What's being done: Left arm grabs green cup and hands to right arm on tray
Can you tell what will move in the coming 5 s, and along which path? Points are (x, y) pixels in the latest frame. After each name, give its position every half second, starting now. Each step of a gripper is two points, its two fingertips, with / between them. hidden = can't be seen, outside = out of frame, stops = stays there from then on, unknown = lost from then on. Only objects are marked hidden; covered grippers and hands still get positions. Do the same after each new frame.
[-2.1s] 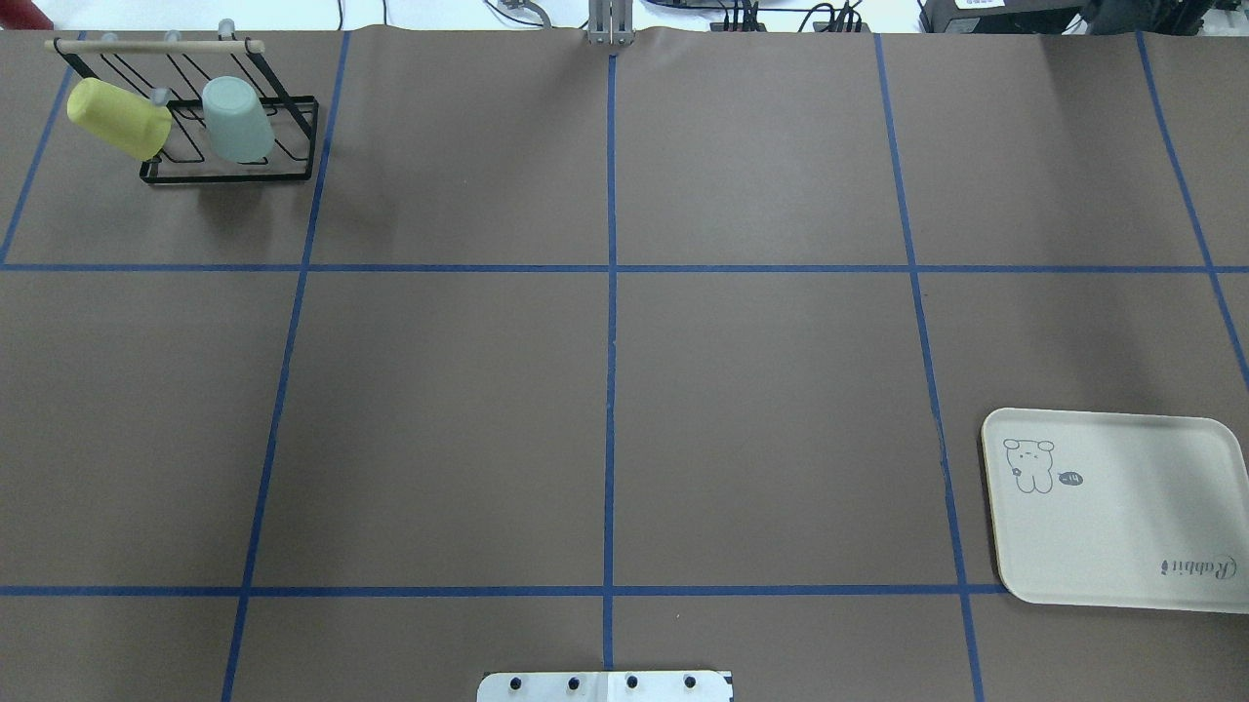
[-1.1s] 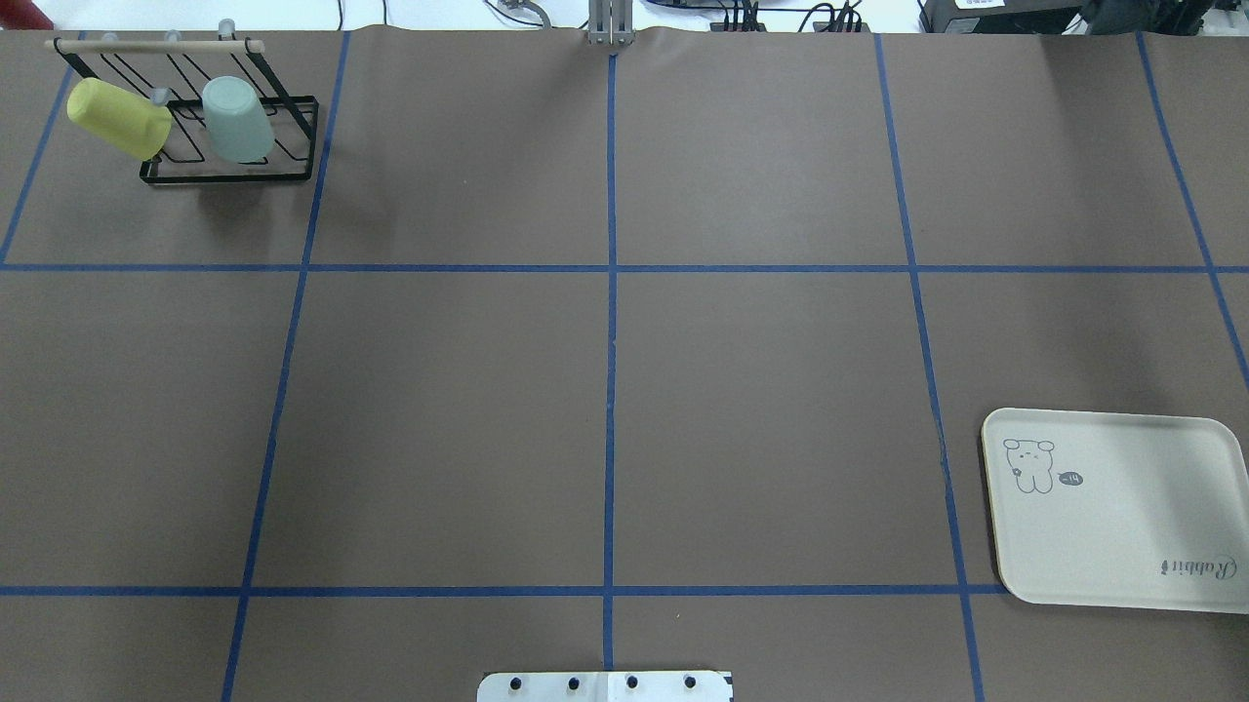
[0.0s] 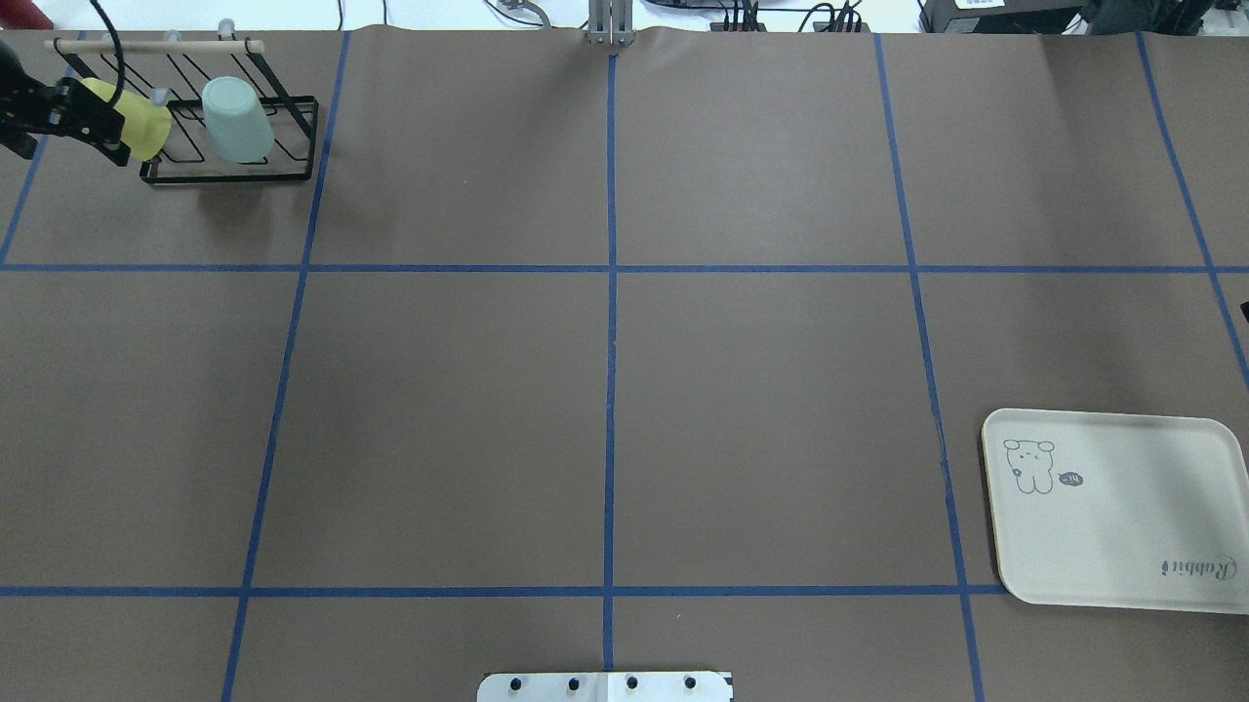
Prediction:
pale green cup: (236, 119) (236, 119) (236, 119) (236, 119) (236, 119) hidden (201, 88) (251, 119) (368, 155) (479, 177) (529, 196)
robot's left gripper: (46, 153)/(131, 161) (142, 127)/(224, 144) (174, 107)/(253, 130) (193, 96)/(269, 120) (202, 92)/(269, 115) (177, 61)/(232, 82) (157, 47)/(217, 69) (207, 89)/(271, 93) (315, 144)/(376, 119) (440, 169)/(491, 130) (493, 197)/(524, 148)
robot's right gripper: (1247, 316)/outside (1239, 317)/outside (1235, 320)/outside (1231, 320)/outside (1230, 321)/outside (1227, 318)/outside (1217, 307)/outside (1125, 256)/(1194, 256) (974, 225)/(1041, 234) (901, 220)/(965, 231) (854, 212)/(914, 236)

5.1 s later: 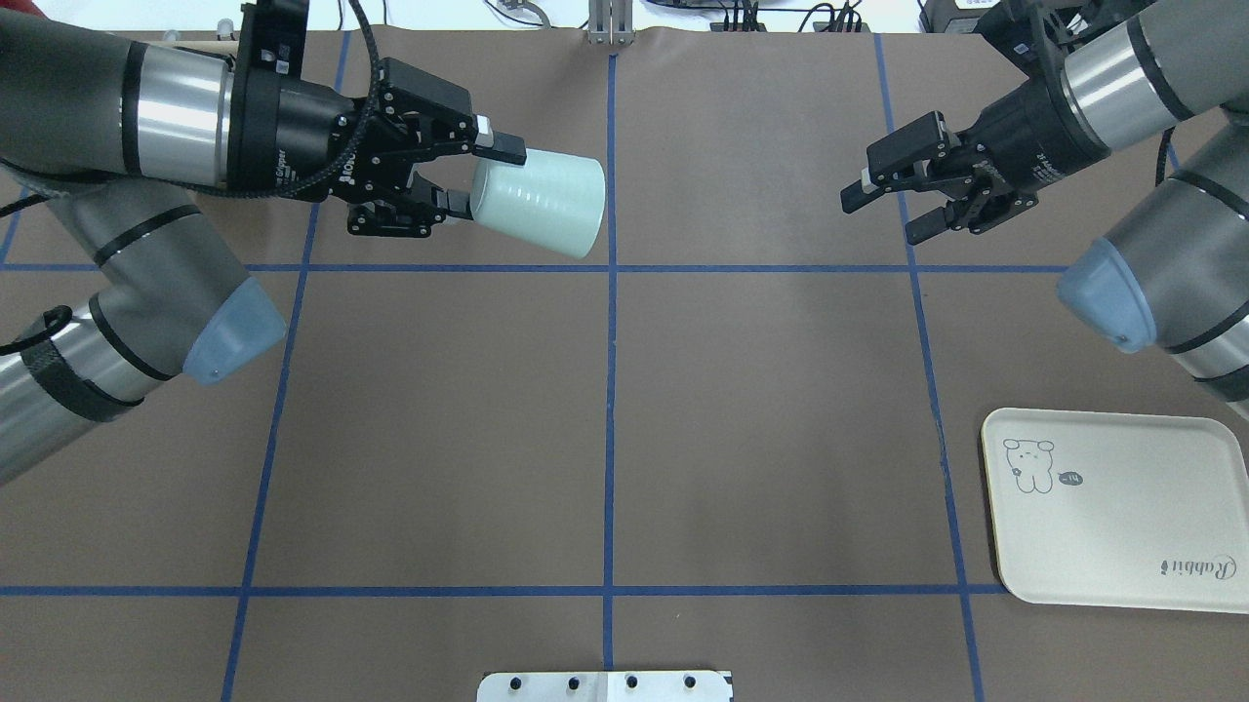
pale green cup: (539, 201) (582, 227) (597, 232) (609, 210) (645, 216) (682, 225) (715, 230) (732, 241) (741, 255) (752, 267) (777, 271)
robot's left gripper: (502, 208)/(528, 156) (550, 247)/(564, 183) (563, 255)/(571, 178) (574, 244)/(576, 159) (616, 255)/(620, 169) (640, 255)/(644, 170) (676, 257)/(683, 173) (697, 281)/(707, 198) (706, 303)/(718, 222) (696, 309)/(710, 207) (632, 271)/(640, 149)
robot's right gripper: (847, 208)/(906, 236) (813, 182)/(860, 235) (741, 205)/(760, 282) (727, 224)/(727, 309) (752, 230)/(733, 316) (759, 236)/(736, 322) (750, 253)/(729, 336) (745, 262)/(726, 331) (734, 292)/(730, 308) (737, 299)/(736, 302) (767, 302)/(766, 304)

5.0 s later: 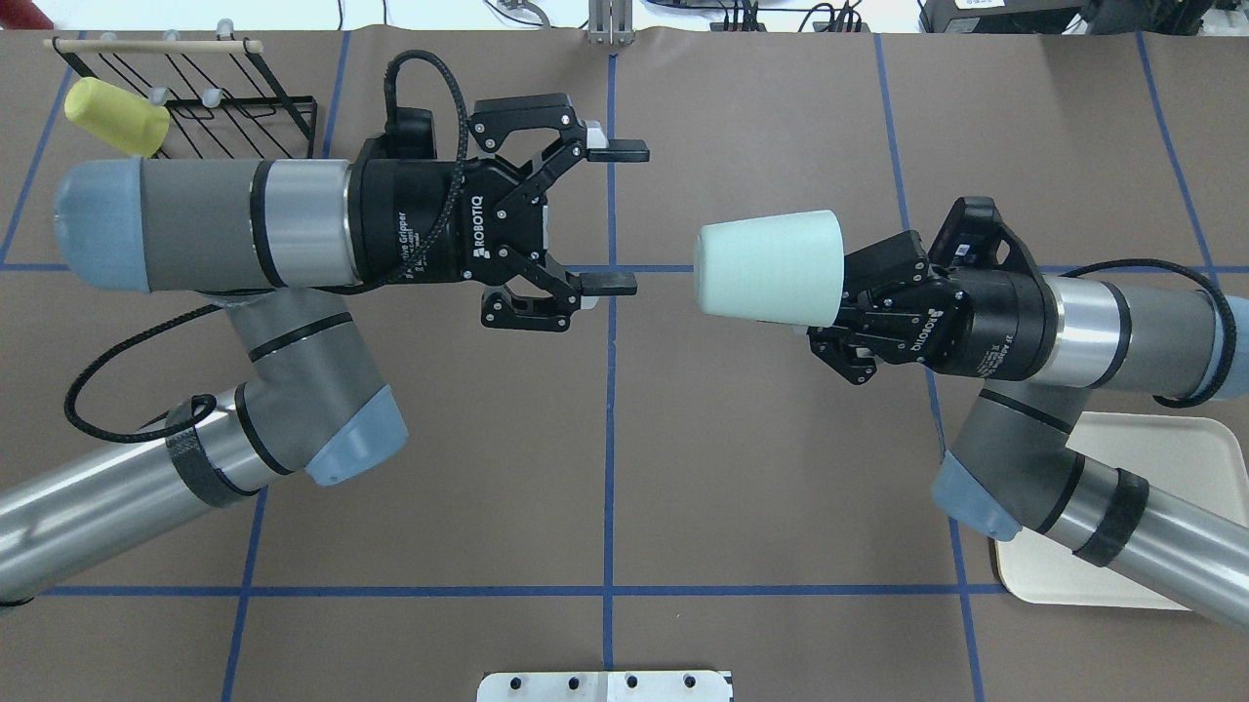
pale green cup: (771, 269) (892, 317) (1030, 374) (1117, 419) (1154, 454) (1167, 476) (1165, 489) stops
robot's left gripper: (637, 275)/(647, 153) (556, 218)/(564, 102) (548, 223)/(566, 116) (548, 226)/(567, 120) (540, 227)/(558, 122) (539, 230)/(558, 126) (542, 231)/(562, 127) (533, 212)/(557, 108) (358, 118)/(385, 24) (100, 70)/(142, 9) outside
robot's right gripper: (762, 301)/(761, 304) (888, 341)/(888, 343) (1048, 394)/(1049, 395) (1139, 414)/(1140, 415) (1184, 449)/(1186, 449) (1185, 484)/(1187, 484) (1184, 490)/(1189, 491) (1183, 467)/(1231, 472) outside outside outside

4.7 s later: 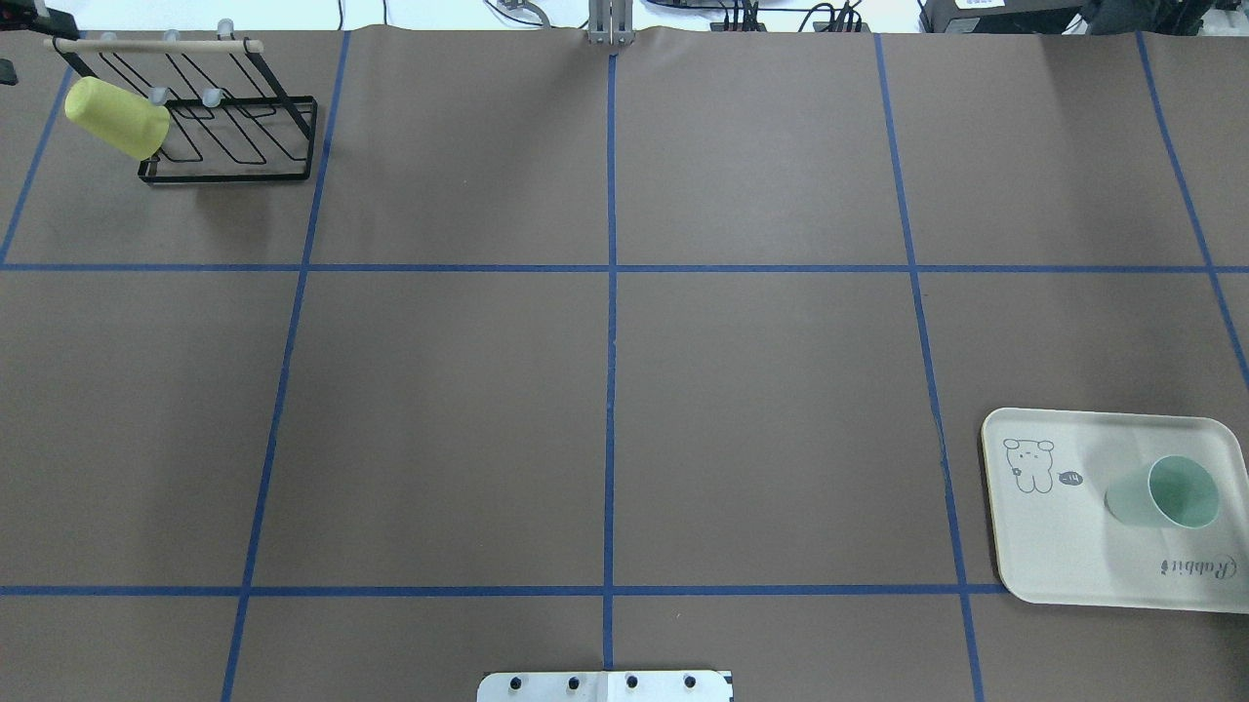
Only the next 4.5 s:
robot's left gripper: (18, 75)/(74, 35) outside outside outside outside outside outside outside outside outside
robot's right gripper: outside outside (1247, 320)/outside outside outside outside outside outside outside outside

